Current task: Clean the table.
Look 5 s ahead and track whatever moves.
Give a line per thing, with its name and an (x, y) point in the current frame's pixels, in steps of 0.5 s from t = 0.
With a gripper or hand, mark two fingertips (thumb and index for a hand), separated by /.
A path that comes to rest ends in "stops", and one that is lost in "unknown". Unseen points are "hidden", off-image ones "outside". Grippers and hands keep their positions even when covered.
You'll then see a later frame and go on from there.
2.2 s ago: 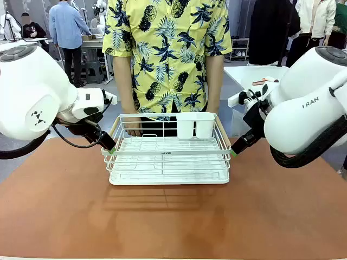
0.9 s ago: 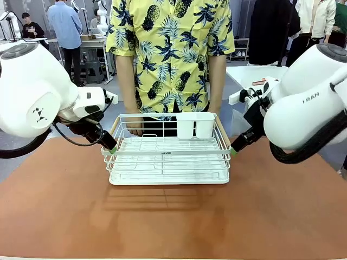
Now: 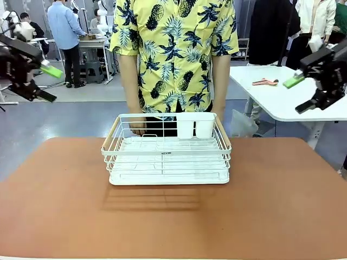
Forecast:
lint roller with pink handle: (266, 81) (266, 81) (266, 81) (266, 81) (266, 81) (266, 81) (266, 81) (266, 81) (281, 66) (227, 69) (174, 72)
hand on the left: (145, 131)/(143, 135) (144, 131)/(141, 135) (142, 131)/(139, 134) (140, 130)/(137, 134) (138, 130)/(135, 134) (142, 131)/(139, 135) (165, 128)/(162, 133) (204, 119)/(201, 125) (214, 109)/(209, 115) (182, 98)/(178, 104) (151, 86)/(147, 93)
hand on the right: (213, 126)/(215, 133) (209, 125)/(211, 132) (205, 125)/(207, 131) (201, 124)/(204, 131) (198, 124)/(200, 130) (208, 113)/(211, 118) (234, 92)/(240, 96) (259, 81)/(264, 84) (279, 63)/(278, 68) (251, 65)/(251, 71) (223, 67)/(224, 74)
robot's left gripper: (58, 76)/(54, 99) (18, 59)/(20, 89) outside outside stops
robot's right gripper: (299, 110)/(290, 86) (340, 105)/(334, 75) outside outside stops

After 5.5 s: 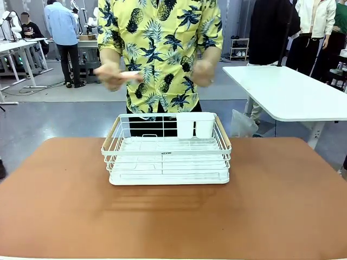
lint roller with pink handle: (120, 75) (97, 88) (74, 102) (65, 101) (62, 103) (60, 105) (60, 106) (59, 105) (58, 105) (56, 106) (55, 107)
hand on the left: (119, 75)/(117, 82) (96, 86)/(96, 94) (73, 98)/(75, 106) (66, 97)/(69, 105) (63, 98)/(66, 106) (60, 100)/(64, 108) (61, 101)/(65, 109) (60, 101)/(64, 109) (59, 100)/(63, 108) (57, 102)/(62, 110) (56, 103)/(62, 110)
hand on the right: (195, 69)/(197, 77) (210, 98)/(212, 104) (224, 127)/(228, 132) (221, 124)/(224, 130) (217, 124)/(221, 130) stops
robot's left gripper: outside outside outside outside outside (16, 72)/(1, 101) (36, 83)/(24, 113) (37, 82)/(28, 111) (39, 81)/(32, 111) (43, 83)/(36, 112) (46, 92)/(41, 110)

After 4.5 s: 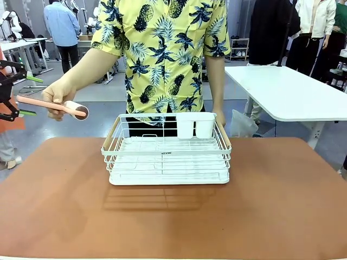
white wire dish rack: (167, 149) (167, 149) (167, 149) (167, 149) (167, 149) (167, 149) (167, 149) (169, 141) (172, 121) (173, 103) (174, 85)
hand on the left: (57, 102)/(62, 110) (56, 103)/(62, 110) (57, 103)/(62, 111) (59, 101)/(63, 109) (49, 99)/(58, 116) (133, 126)/(129, 130) (117, 125)/(111, 133) (120, 121)/(111, 134) (131, 108)/(118, 122) (134, 94)/(124, 106) (137, 80)/(130, 90)
hand on the right: (216, 123)/(220, 129) (216, 123)/(220, 129) (215, 123)/(219, 129) (215, 123)/(219, 129) (213, 122)/(217, 129) (209, 123)/(212, 130) (215, 125)/(219, 134) (222, 123)/(230, 135) (218, 111)/(229, 122) (214, 97)/(223, 106) (210, 82)/(217, 90)
robot's left gripper: (43, 83)/(36, 112) (46, 92)/(41, 110) (47, 100)/(46, 104) stops

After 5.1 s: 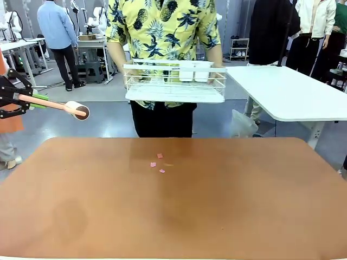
white wire dish rack: (175, 81) (157, 75) (162, 74) (167, 77) (169, 80) (164, 80) stops
lint roller with pink handle: (58, 106) (60, 108) (76, 131) (78, 130) (83, 131) (100, 137) (111, 141) (119, 144) (122, 148) (124, 150) (124, 150)
hand on the left: (137, 77)/(131, 87) (127, 72)/(121, 81) (131, 71)/(125, 80) (135, 74)/(130, 83) (137, 76)/(132, 85) (130, 76)/(125, 86) stops
hand on the right: (209, 79)/(216, 87) (190, 71)/(194, 80) (194, 70)/(199, 79) (201, 73)/(206, 81) (206, 75)/(211, 84) (202, 77)/(208, 85) stops
robot's left gripper: (47, 100)/(46, 106) (50, 101)/(48, 106) (68, 118)/(65, 121) (71, 116)/(68, 118) (73, 118)/(69, 120) (95, 126)/(91, 128) (106, 132)/(102, 134) (112, 135)/(109, 138) (115, 141)/(112, 144) stops

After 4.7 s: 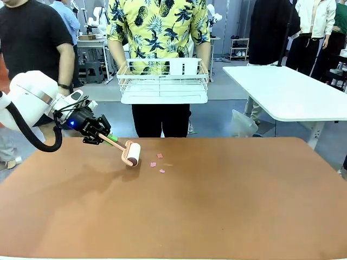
lint roller with pink handle: (124, 150) (124, 151) (127, 154) (130, 156) (140, 156) (154, 157) (168, 157) (179, 158) (181, 150) (176, 136) (156, 123)
red paper scrap: (160, 156) (160, 156) (160, 156) (160, 156) (160, 156) hidden (181, 146) hidden (197, 144) (193, 134) (172, 125)
square pink paper scrap: (153, 165) (153, 165) (153, 165) (153, 165) hidden hidden (181, 158) hidden hidden hidden hidden
small pink paper scrap: (162, 171) (162, 171) (162, 171) (162, 171) (162, 171) hidden (177, 159) hidden hidden hidden hidden
robot's left gripper: (116, 141)/(114, 144) (116, 142)/(114, 145) (119, 145)/(116, 148) (122, 147)/(119, 150) (131, 149)/(129, 152) (145, 150)/(143, 153) (159, 150)/(157, 154) (172, 151)/(169, 154) (173, 144)/(171, 147) (168, 125)/(165, 129) (151, 115)/(148, 118)

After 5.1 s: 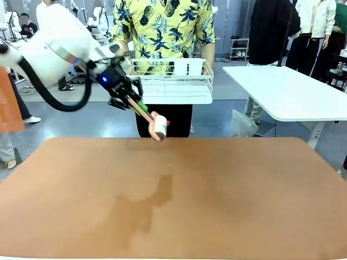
white wire dish rack: (169, 81) (169, 82) (169, 82) (170, 82) (171, 84) (171, 92) (165, 122) (167, 146) (168, 152) stops
lint roller with pink handle: (151, 120) (95, 105) (68, 112) (65, 114) stops
red paper scrap: (168, 123) (111, 108) (84, 117) (81, 120) stops
hand on the left: (134, 77)/(129, 87) (135, 77)/(130, 87) (135, 77)/(130, 87) (136, 78)/(130, 87) (137, 78)/(132, 88) (137, 84)/(131, 94) (125, 110)/(117, 120) (118, 126)/(110, 137) (117, 126)/(112, 131) (136, 122)/(131, 129) (144, 125)/(140, 129)
hand on the right: (205, 78)/(210, 86) (205, 78)/(211, 86) (206, 78)/(211, 86) (206, 78)/(212, 86) (207, 79)/(213, 88) (208, 85)/(214, 94) (209, 108)/(216, 118) (220, 125)/(228, 135) (223, 126)/(227, 132) (216, 122)/(219, 128) (211, 123)/(214, 129)
robot's left gripper: (142, 109)/(138, 111) (86, 94)/(82, 96) (59, 103)/(54, 103) stops

